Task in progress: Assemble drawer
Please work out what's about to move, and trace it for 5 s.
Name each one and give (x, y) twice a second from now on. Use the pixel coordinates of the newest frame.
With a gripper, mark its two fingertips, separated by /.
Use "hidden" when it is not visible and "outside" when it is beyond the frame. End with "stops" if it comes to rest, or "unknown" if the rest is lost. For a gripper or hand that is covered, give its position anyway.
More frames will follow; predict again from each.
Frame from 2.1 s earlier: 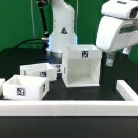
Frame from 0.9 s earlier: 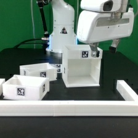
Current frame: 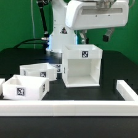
white drawer housing: (82, 66) (82, 66) (82, 66) (82, 66) (83, 66) (83, 66) (84, 70) (87, 75) (91, 77) (89, 75) (87, 74)
robot gripper: (87, 44)/(104, 41) (86, 46)/(104, 43) (84, 48)/(103, 46) (91, 51)/(103, 50) (96, 51)/(98, 51) (96, 51)/(98, 51) (98, 54)/(100, 54) (102, 58)/(104, 58) (107, 60)/(110, 60) (108, 60)/(111, 61) (104, 60)/(107, 61)

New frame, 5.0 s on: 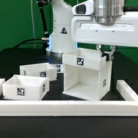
white drawer housing: (87, 74) (93, 72) (99, 71) (103, 73) (106, 76) (109, 78) (112, 79) stops
robot gripper: (104, 60)/(107, 61) (105, 59)/(108, 61) (107, 58)/(109, 60) (109, 61)/(111, 63) (111, 64)/(113, 66) (115, 66)/(117, 69) (118, 67)/(123, 70) (110, 58)/(125, 62) (97, 53)/(118, 57) (78, 54)/(101, 56) (57, 57)/(82, 59)

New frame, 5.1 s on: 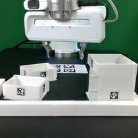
white drawer with knob: (26, 88) (26, 88) (26, 88) (26, 88) (26, 88) (26, 88) (25, 88) (24, 88) (28, 82) (31, 75) (33, 76)
robot gripper: (53, 57)/(78, 59) (55, 58)/(80, 59) (45, 65)/(72, 66) (38, 72)/(65, 73) (32, 80)/(59, 81) (30, 87)/(55, 88) (34, 90)/(53, 91) (41, 90)/(45, 91) (45, 84)/(48, 84) (47, 76)/(50, 75) (47, 76)/(50, 76)

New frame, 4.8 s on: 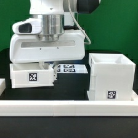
white drawer with knob: (32, 75) (35, 78) (38, 80) (47, 82) (55, 83) (63, 85) (64, 89) (67, 90) (71, 91) (74, 92) (78, 92)
robot gripper: (48, 76)/(51, 75) (47, 77)/(49, 76) (44, 78)/(46, 77) (45, 79)/(46, 77) (52, 81)/(53, 79) (60, 83)/(60, 81) (60, 87)/(61, 85) (63, 89)/(63, 87) (66, 90)/(66, 87) (69, 90)/(69, 88) (71, 91)/(71, 89)

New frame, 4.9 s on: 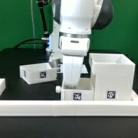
white drawer with knob: (77, 92) (79, 92) (80, 92) stops
robot gripper: (71, 91)/(71, 89) (73, 91)/(73, 89) (75, 91)/(74, 89) (75, 91)/(75, 89) (74, 91)/(73, 89) (73, 91)/(72, 89) (72, 91)/(71, 89) (71, 91)/(71, 89) (72, 91)/(72, 89) stops

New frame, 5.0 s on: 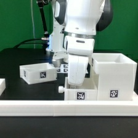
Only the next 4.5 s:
white drawer with knob: (80, 92) (80, 92) (80, 92) (80, 92) (80, 92) (81, 92) (81, 93) (83, 93) stops
robot gripper: (73, 91)/(72, 89) (73, 91)/(72, 89) (73, 91)/(72, 89) (72, 91)/(72, 89) (72, 91)/(71, 89) (71, 92)/(70, 89) (71, 92)/(70, 89) (73, 92)/(72, 90) (74, 92)/(71, 84) (75, 84)/(72, 75)

